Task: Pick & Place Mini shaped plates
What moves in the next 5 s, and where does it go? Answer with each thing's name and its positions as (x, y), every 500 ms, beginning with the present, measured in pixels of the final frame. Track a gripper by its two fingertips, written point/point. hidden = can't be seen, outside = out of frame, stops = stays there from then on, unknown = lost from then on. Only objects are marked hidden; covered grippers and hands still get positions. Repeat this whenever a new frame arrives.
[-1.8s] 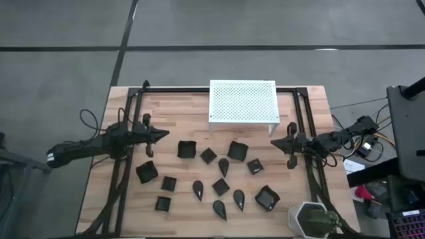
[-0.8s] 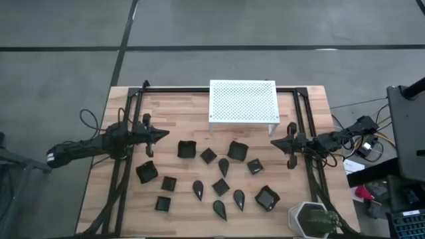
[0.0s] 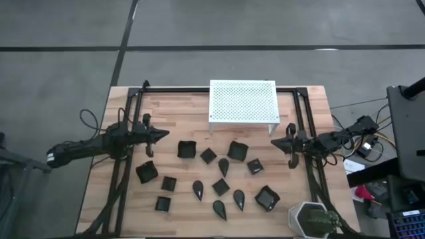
robot's right gripper: (271, 142)/(271, 142) (265, 147)/(265, 146) (257, 155)/(258, 151) (243, 169)/(242, 164) (242, 166)/(241, 163) (230, 166)/(231, 163) (227, 168)/(228, 165) (233, 167)/(234, 162) (234, 164)/(236, 160) (234, 161)/(236, 157) (235, 160)/(236, 157)

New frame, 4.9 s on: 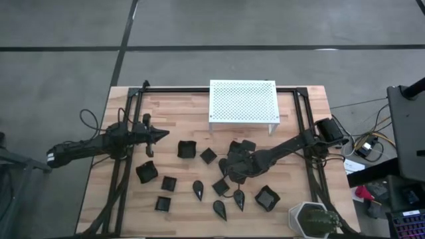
black wavy-edged square bowl: (238, 151) (237, 152) (235, 154) (237, 145) (249, 127) (260, 109) (264, 100) (264, 96) (262, 94) stops
robot's right gripper: (235, 160)/(236, 157) (236, 158)/(236, 158) (233, 163)/(233, 163) (236, 156)/(236, 156) (243, 128)/(243, 128) (255, 105)/(255, 105) (256, 101)/(256, 101) (259, 96)/(259, 96) (256, 96)/(256, 96) (253, 96)/(253, 96) (250, 97)/(253, 96)

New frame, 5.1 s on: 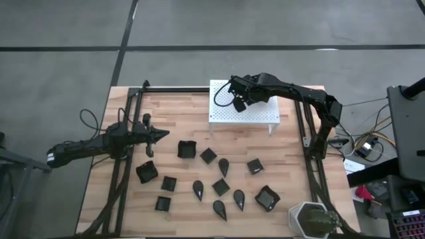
robot's right gripper: (250, 98)/(254, 95) (243, 107)/(247, 103) (243, 145)/(244, 140) (249, 175)/(251, 171) (252, 197)/(254, 194) (258, 205)/(260, 201) (257, 208)/(260, 202) (258, 210)/(261, 204) (260, 210)/(262, 207) (261, 209)/(261, 209) (265, 200)/(265, 200)

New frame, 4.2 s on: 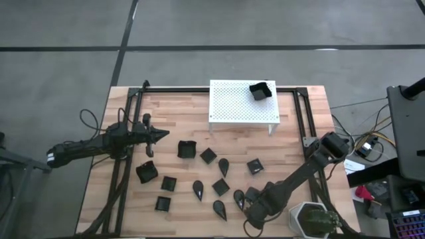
black wavy-edged square bowl: hidden hidden hidden (248, 173) (244, 129) (255, 101) (257, 94) (260, 89) (262, 89) stops
robot's right gripper: (260, 210)/(261, 208) (263, 208)/(263, 208) (260, 195)/(260, 195) (247, 166)/(247, 166) (241, 132)/(241, 132) (247, 106)/(247, 106) (254, 92)/(254, 92) (254, 92)/(254, 92) (256, 92)/(256, 92) (254, 93)/(257, 91) (248, 101)/(251, 98)

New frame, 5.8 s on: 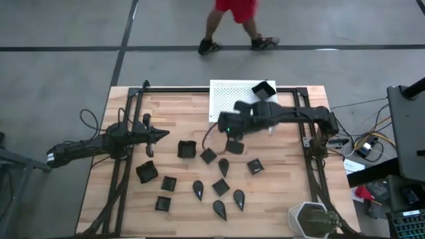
robot's left gripper: (170, 134)/(170, 134) (170, 134)/(170, 134) (170, 134)/(170, 134) (170, 134)/(170, 134) (169, 131)/(169, 131) (169, 130)/(169, 131) (168, 129)/(168, 129) (168, 128)/(168, 128) (169, 130)/(169, 130) (175, 135)/(175, 135) (182, 138)/(182, 142)
robot's right gripper: (229, 132)/(230, 128) (220, 154)/(220, 150) (223, 169)/(223, 169) (240, 169)/(240, 169) (255, 164)/(255, 164) (265, 153)/(265, 153) (269, 145)/(269, 145) (277, 136)/(277, 136) (272, 132)/(272, 132) (269, 137)/(269, 137) (267, 142)/(267, 142)

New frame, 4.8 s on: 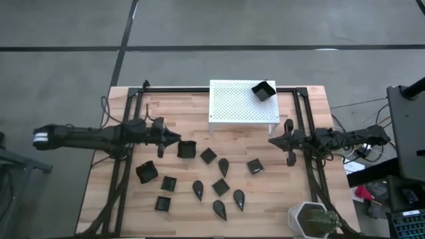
black wavy-edged square bowl: (187, 149) (187, 149) (187, 149) (187, 149) (187, 148) (188, 147) (188, 147) (188, 147) (188, 147) (189, 148) (196, 153)
robot's left gripper: (181, 136)/(181, 139) (183, 150)/(183, 154) (186, 156)/(186, 160) (188, 158)/(189, 162) (187, 155)/(188, 159) (185, 152)/(185, 156) (184, 152)/(184, 156) (185, 153)/(185, 157) (186, 152)/(186, 156) (187, 154)/(187, 154) (194, 158)/(194, 158)

